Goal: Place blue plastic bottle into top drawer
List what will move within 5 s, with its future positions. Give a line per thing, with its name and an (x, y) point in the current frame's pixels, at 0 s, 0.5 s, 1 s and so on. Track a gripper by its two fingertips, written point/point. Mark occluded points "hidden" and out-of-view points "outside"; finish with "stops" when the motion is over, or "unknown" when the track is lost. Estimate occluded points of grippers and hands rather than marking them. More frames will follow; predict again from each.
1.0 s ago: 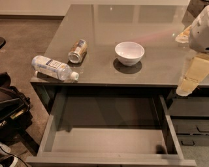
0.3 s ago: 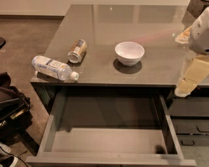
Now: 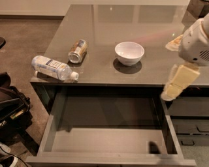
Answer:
copper soda can: (77, 51) (77, 51) (77, 51) (77, 51) (77, 51) (77, 51) (77, 51) (77, 51) (77, 51) (79, 52) (85, 56)
robot gripper: (164, 98)/(166, 47) (145, 96)/(149, 46) (142, 99)/(147, 49) (112, 95)/(119, 50) (86, 83)/(95, 42) (78, 84)/(89, 43) (71, 85)/(84, 43) (62, 86)/(77, 45) (54, 87)/(69, 49) (53, 88)/(68, 53) (52, 87)/(66, 58)

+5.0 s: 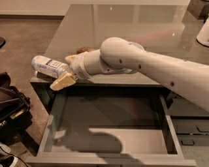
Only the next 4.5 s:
clear plastic bottle with blue label: (54, 68) (51, 69) (50, 69) (53, 71) (70, 70) (79, 84) (88, 98) (94, 108) (95, 110) (95, 110)
copper soda can: (85, 56) (93, 56) (101, 56) (106, 56) stops
robot gripper: (52, 87)/(66, 58) (54, 80)/(62, 63) (54, 78)/(60, 64) (60, 79)/(64, 63) (78, 79)/(81, 60) (85, 93)/(90, 76) (91, 108)/(98, 92) (96, 118)/(103, 104) (95, 120)/(104, 107) (95, 120)/(104, 107)

